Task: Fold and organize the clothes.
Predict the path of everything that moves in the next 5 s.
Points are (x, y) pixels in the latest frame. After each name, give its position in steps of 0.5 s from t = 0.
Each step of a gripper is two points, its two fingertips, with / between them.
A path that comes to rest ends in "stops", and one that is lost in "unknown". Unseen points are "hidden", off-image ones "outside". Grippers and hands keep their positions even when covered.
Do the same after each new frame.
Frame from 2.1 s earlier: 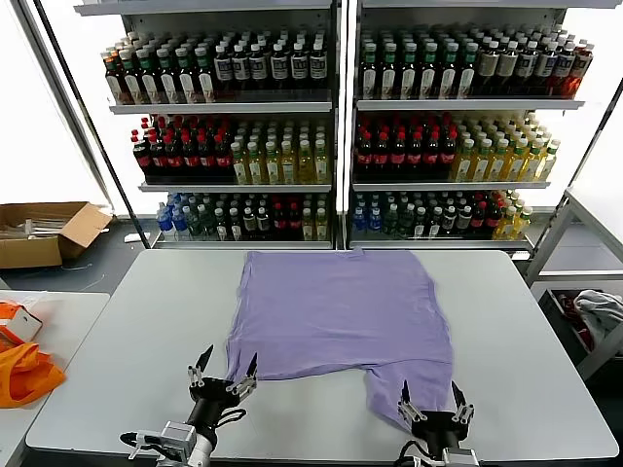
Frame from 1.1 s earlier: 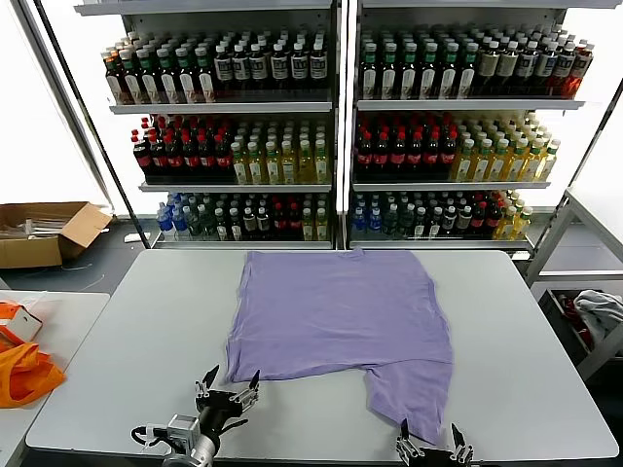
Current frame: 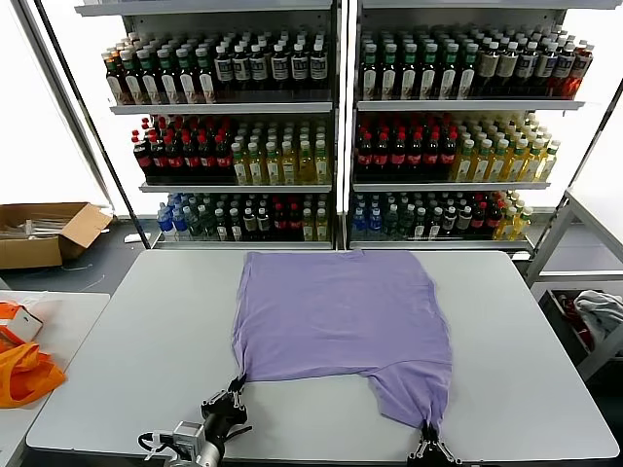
purple T-shirt: (347, 324) (345, 319) (342, 307) (339, 298) stops
robot's left gripper: (245, 376)/(247, 377) (244, 349)/(247, 349) (242, 316)/(244, 316) (245, 305)/(247, 305) (246, 305)/(248, 305) (241, 301)/(249, 301) (228, 303)/(257, 305) (226, 308)/(261, 311) (224, 314)/(259, 316) (223, 321)/(256, 323) (235, 324)/(250, 325)
robot's right gripper: (426, 421)/(423, 420) (420, 380)/(417, 379) (421, 325)/(418, 324) (415, 293)/(412, 293) (405, 284)/(403, 284) (407, 278)/(393, 276) (430, 294)/(395, 287) (457, 319)/(419, 311) (459, 329)/(421, 323) (453, 336)/(421, 331) (438, 340)/(428, 338)

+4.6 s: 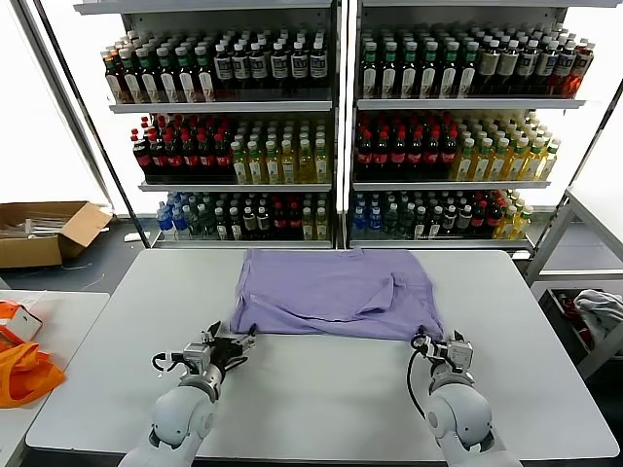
purple T-shirt: (339, 294) (339, 296) (339, 301) (341, 313) (344, 339) (345, 355) stops
robot's left gripper: (225, 321)/(255, 323) (237, 324)/(248, 325) (240, 324)/(241, 325) (231, 340)/(233, 340) (230, 389)/(232, 390) (231, 392)/(241, 394) (205, 347)/(246, 349) (240, 310)/(280, 322) (235, 294)/(269, 305) (222, 290)/(253, 299) (222, 294)/(253, 303)
robot's right gripper: (449, 337)/(422, 332) (436, 340)/(431, 340) (437, 339)/(434, 338) (451, 361)/(448, 360) (456, 399)/(453, 398) (466, 405)/(451, 402) (508, 371)/(466, 356) (452, 288)/(411, 295) (428, 260)/(394, 271) (417, 264)/(386, 270) (408, 274)/(377, 277)

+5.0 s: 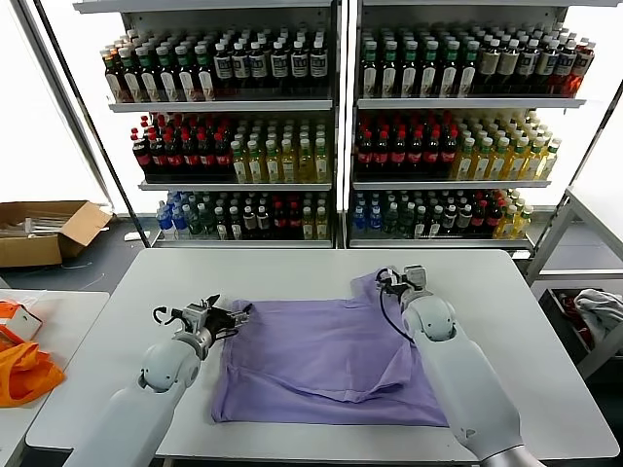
purple T-shirt: (345, 357) (343, 357) (341, 357) (338, 357) (335, 355) (333, 357) (333, 366) (334, 375) (337, 379) stops
robot's left gripper: (222, 294)/(253, 303) (227, 296)/(256, 303) (242, 302)/(254, 305) (248, 303)/(250, 303) (242, 292)/(244, 292) (241, 299)/(243, 299) (245, 321)/(247, 322) (241, 340)/(243, 341) (237, 345)/(243, 347) (228, 339)/(256, 347) (209, 348)/(248, 353)
robot's right gripper: (408, 274)/(377, 277) (407, 281)/(377, 282) (402, 287)/(385, 288) (394, 291)/(392, 291) (400, 276)/(397, 276) (408, 280)/(406, 280) (425, 312)/(422, 312) (427, 338)/(424, 338) (429, 360)/(425, 360) (447, 354)/(421, 354) (464, 329)/(421, 327)

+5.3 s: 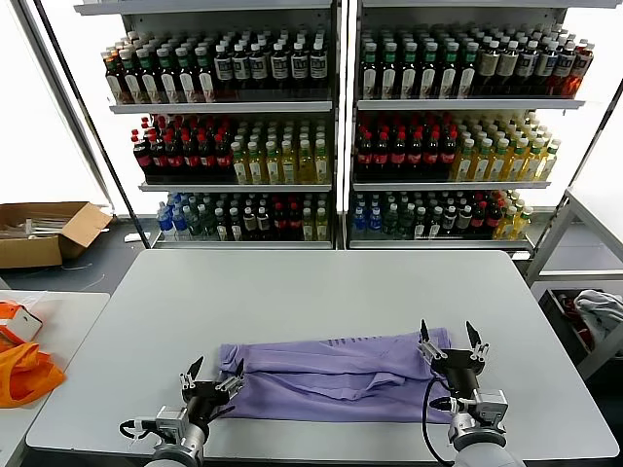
purple T-shirt: (338, 379) (338, 379) (337, 379) (313, 376) (262, 370) (203, 363) (206, 363) (215, 364) stops
robot's left gripper: (205, 357)/(243, 358) (211, 366)/(242, 365) (229, 370)/(237, 369) (214, 362)/(217, 362) (91, 325)/(94, 325) (106, 312)/(109, 312) (204, 328)/(206, 329) (241, 335)/(243, 336) (254, 341)/(257, 341) (270, 346)/(291, 347) (232, 316)/(267, 312)
robot's right gripper: (467, 324)/(423, 322) (467, 324)/(423, 321) (467, 322)/(423, 319) (468, 318)/(425, 315) (461, 312)/(418, 309) (466, 314)/(422, 310) (465, 323)/(421, 318) (464, 330)/(420, 324) (460, 335)/(416, 329) (456, 334)/(413, 329) (452, 331)/(409, 327)

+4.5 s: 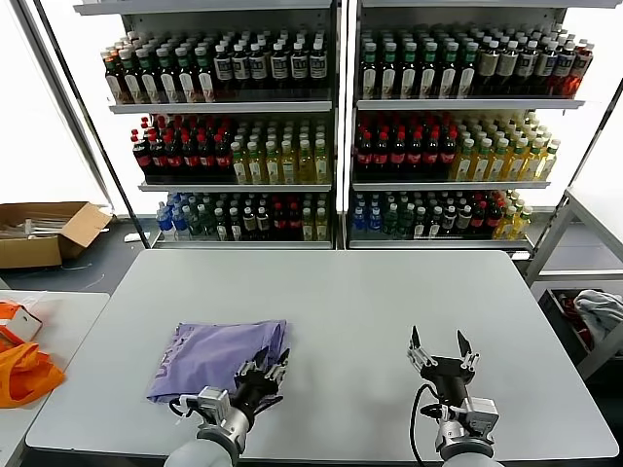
purple T-shirt: (218, 364) (218, 364) (218, 364) (218, 364) (218, 364) (218, 363) (218, 361) (155, 347) (140, 343) (158, 346) (198, 346)
robot's left gripper: (270, 346)/(291, 347) (232, 316)/(267, 312) (156, 323)/(196, 320) (157, 340)/(195, 337) (159, 348)/(195, 344) (177, 352)/(199, 349) (186, 352)/(189, 352) (116, 326)/(118, 326) (52, 271)/(55, 271) (200, 341)/(202, 341) (248, 332)/(254, 334)
robot's right gripper: (456, 334)/(413, 329) (452, 331)/(409, 327) (446, 326)/(404, 323) (446, 328)/(404, 325) (446, 332)/(404, 328) (446, 331)/(404, 328) (447, 329)/(405, 326) (443, 325)/(402, 323) (441, 328)/(400, 325) (446, 337)/(404, 334) (435, 340)/(394, 337)

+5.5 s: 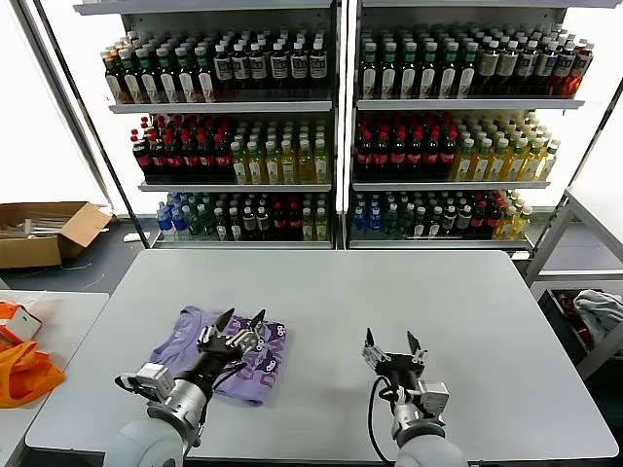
purple T-shirt: (216, 355) (216, 355) (218, 355) (221, 355) (225, 354) (228, 354) (279, 337) (324, 323) stops
robot's left gripper: (236, 309)/(263, 310) (186, 312)/(226, 310) (170, 319)/(211, 316) (163, 319)/(204, 315) (163, 320)/(204, 316) (162, 321)/(203, 316) (170, 320)/(211, 315) (177, 325)/(218, 321) (186, 332)/(226, 328) (190, 336)/(230, 333) (192, 339)/(233, 336)
robot's right gripper: (402, 335)/(363, 331) (335, 343)/(300, 336) (303, 349)/(268, 344) (285, 358)/(257, 354) (277, 361)/(258, 358) (277, 362)/(274, 362) (343, 336)/(341, 336) (388, 298)/(374, 302) (379, 315)/(344, 326) (378, 339)/(341, 345) (382, 350)/(344, 351)

